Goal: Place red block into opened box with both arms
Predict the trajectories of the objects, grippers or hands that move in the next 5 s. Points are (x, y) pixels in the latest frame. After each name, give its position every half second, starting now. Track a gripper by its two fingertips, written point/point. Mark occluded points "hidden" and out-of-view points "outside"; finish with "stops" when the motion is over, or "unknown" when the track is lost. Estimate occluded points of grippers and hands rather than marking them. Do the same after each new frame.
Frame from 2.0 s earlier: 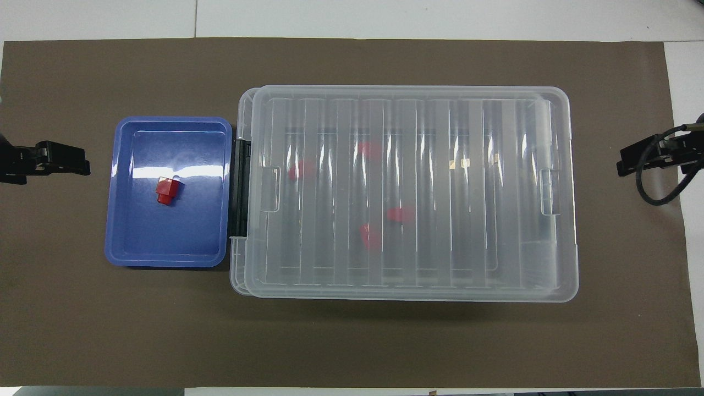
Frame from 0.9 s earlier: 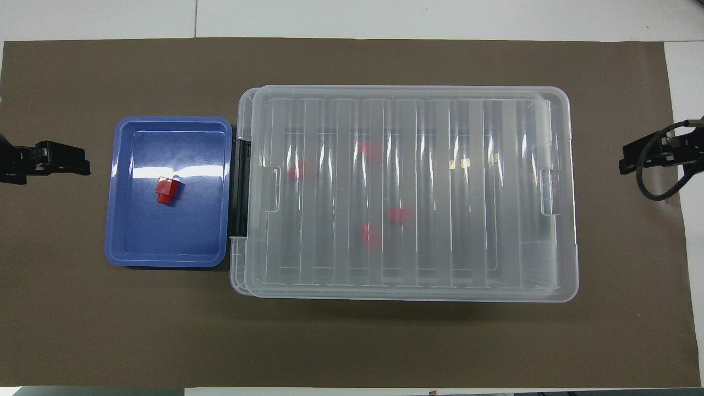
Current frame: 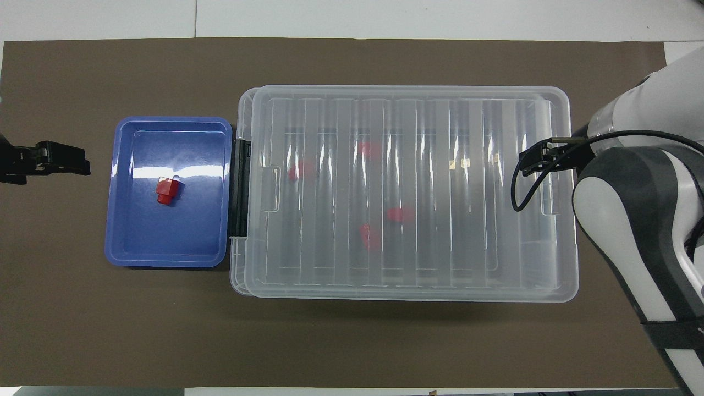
clear plastic box lid: (411, 192) (411, 192) (411, 192) (415, 192) (434, 192) (457, 193) (475, 193) (491, 194) (501, 195) (510, 195) (513, 195)
robot's left gripper: (79, 166)/(18, 175) (79, 166)/(18, 175) (79, 166)/(18, 175) (79, 166)/(18, 175) (79, 166)/(18, 175) (79, 166)/(18, 175) (79, 166)/(19, 175) (87, 161)/(28, 170) (133, 168)/(85, 172) (169, 177)/(128, 179) (177, 187)/(144, 186)
robot's right gripper: (577, 172)/(528, 170) (582, 184)/(535, 185) (592, 195)/(545, 197) (613, 196)/(567, 199) (631, 196)/(584, 201) (656, 192)/(610, 199) (674, 192)/(628, 201) (688, 192)/(641, 202) (701, 194)/(655, 205) outside/(666, 206) outside/(667, 205)

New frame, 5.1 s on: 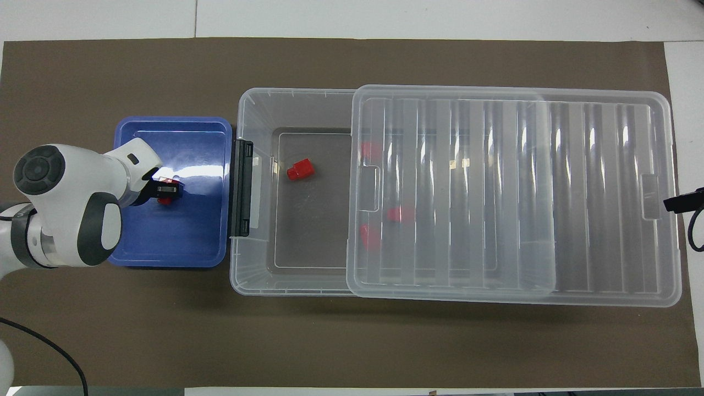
red block: (167, 190) (151, 183) (156, 172) (251, 184) (302, 196) (307, 210) (306, 213) hidden (288, 215) stops
robot's left gripper: (175, 189)/(151, 188) (155, 181)/(140, 181) (177, 163)/(159, 165) (260, 179)/(242, 183) (302, 190)/(286, 194) (312, 204)/(297, 207) (319, 204)/(288, 211) (319, 197)/(277, 207) (298, 193)/(251, 206) (231, 176)/(180, 187) (154, 152)/(102, 161)
robot's right gripper: outside/(669, 203) (694, 166)/(642, 179) (653, 176)/(597, 182) (647, 181)/(590, 186) (651, 182)/(593, 183) (653, 187)/(595, 188) (655, 186)/(597, 187) (659, 186)/(602, 187) (661, 186)/(603, 187) (674, 185)/(615, 184) (676, 178)/(618, 177)

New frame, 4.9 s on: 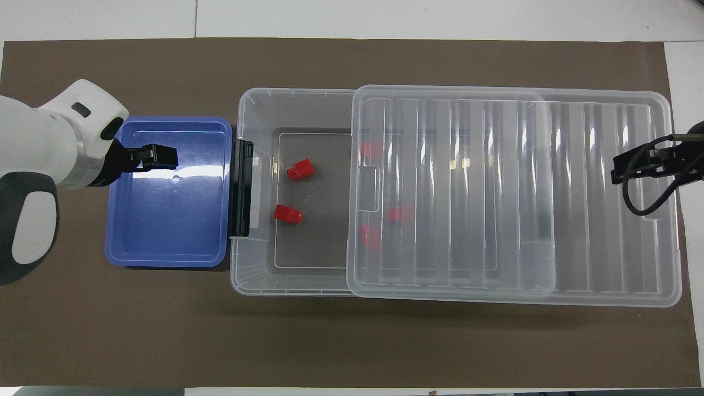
clear plastic box lid: (513, 195) (513, 195) (513, 195) (513, 195) (513, 195) (513, 195) (513, 195) (511, 195) (504, 195) (479, 194) (456, 194)
robot's left gripper: (168, 160)/(117, 168) (122, 134)/(67, 145) (108, 139)/(52, 150) (107, 143)/(52, 154) (106, 143)/(51, 154) stops
robot's right gripper: (676, 179)/(618, 177) (681, 178)/(621, 177) (693, 179)/(632, 178) (695, 179)/(634, 178) (699, 171)/(657, 174) (696, 182)/(695, 182) (692, 183)/(692, 183) (673, 189)/(673, 189) (669, 189)/(668, 189) (636, 185)/(635, 185) (615, 188)/(614, 188)

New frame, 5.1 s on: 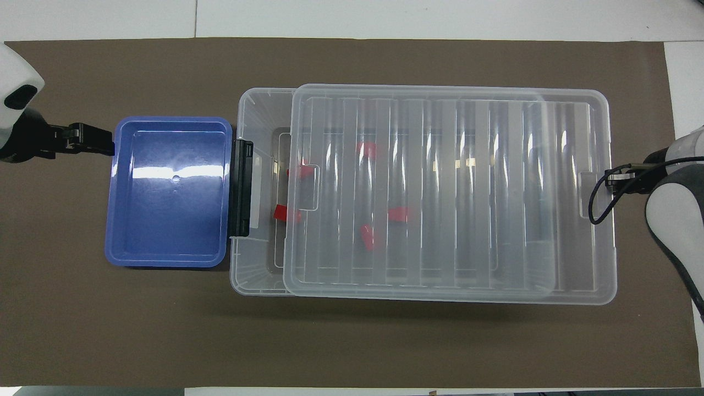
clear plastic box lid: (450, 194) (435, 193) (423, 192) (419, 192) (408, 192) stops
robot's right gripper: (610, 189)/(609, 189) (595, 189)/(594, 189) (583, 191)/(582, 191) (572, 192)/(572, 192) (567, 192)/(567, 192) (567, 192)/(566, 192) (572, 187)/(571, 187) (616, 185)/(615, 185) (647, 187)/(635, 186) (664, 185)/(610, 180) (668, 183)/(610, 178)

